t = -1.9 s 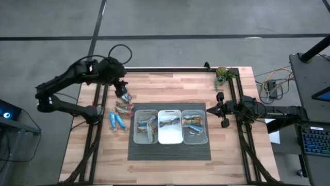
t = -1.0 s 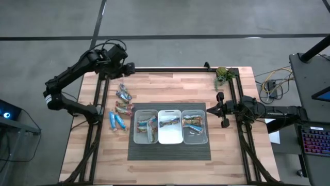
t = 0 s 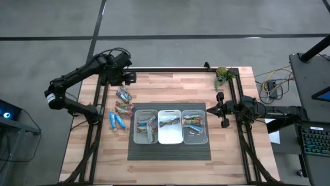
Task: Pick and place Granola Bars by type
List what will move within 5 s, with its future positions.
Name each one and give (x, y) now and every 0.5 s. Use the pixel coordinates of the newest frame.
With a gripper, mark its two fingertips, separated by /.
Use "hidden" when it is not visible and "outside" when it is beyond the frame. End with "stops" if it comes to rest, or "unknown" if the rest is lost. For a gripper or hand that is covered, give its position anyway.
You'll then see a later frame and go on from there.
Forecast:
robot's left gripper: (123, 84)/(128, 83) (123, 83)/(129, 81) (124, 87)/(129, 85) (124, 91)/(128, 89) (126, 92)/(131, 90) (126, 93)/(131, 91) stops

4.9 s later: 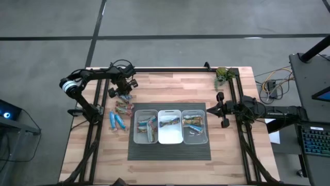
dark blue wrapped granola bar: (125, 92) (127, 90) (131, 85) (140, 78) (151, 73) (162, 82) (168, 96) (169, 109) (170, 117) (171, 123) (170, 128)
robot's left gripper: (128, 94)/(130, 93) (130, 91)/(132, 91) (135, 86)/(137, 85) (143, 78)/(145, 77) (153, 73)/(155, 73) (163, 84)/(165, 84) (167, 98)/(169, 98) (169, 111)/(171, 111) (170, 119)/(173, 119) (171, 125)/(173, 126) (170, 130)/(172, 130)

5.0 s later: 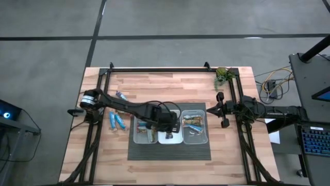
robot's left gripper: (170, 130)/(172, 130) (169, 134)/(170, 136) (169, 129)/(170, 131) (167, 126)/(167, 128) (171, 123)/(171, 125) (169, 123)/(169, 126) (169, 122)/(169, 126) (169, 121)/(169, 121) (160, 102)/(160, 102) (160, 90)/(160, 90) (156, 85)/(156, 85)

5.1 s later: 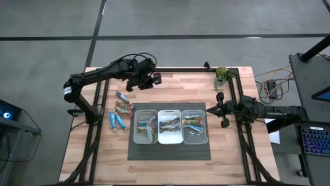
robot's left gripper: (151, 85)/(151, 85) (132, 85)/(132, 85) (123, 89)/(123, 89) (126, 91)/(126, 91) (127, 88)/(127, 88) (124, 91)/(124, 91) (122, 94)/(122, 94) (122, 94)/(122, 94) (122, 96)/(124, 94) stops

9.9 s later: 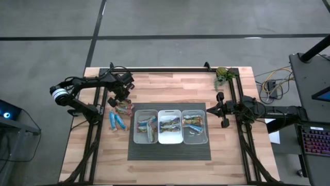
light blue wrapped granola bar: (124, 97) (127, 94) (129, 92) (137, 86) (152, 87) (168, 94) (175, 108) (180, 122) (176, 130) (170, 132) (170, 131)
robot's left gripper: (127, 98)/(128, 97) (127, 98)/(128, 97) (130, 95)/(131, 95) (139, 85)/(139, 85) (155, 86)/(156, 86) (169, 93)/(170, 92) (180, 110)/(180, 110) (179, 124)/(179, 124) (174, 130)/(174, 131) (167, 132)/(166, 133) (169, 131)/(169, 132)

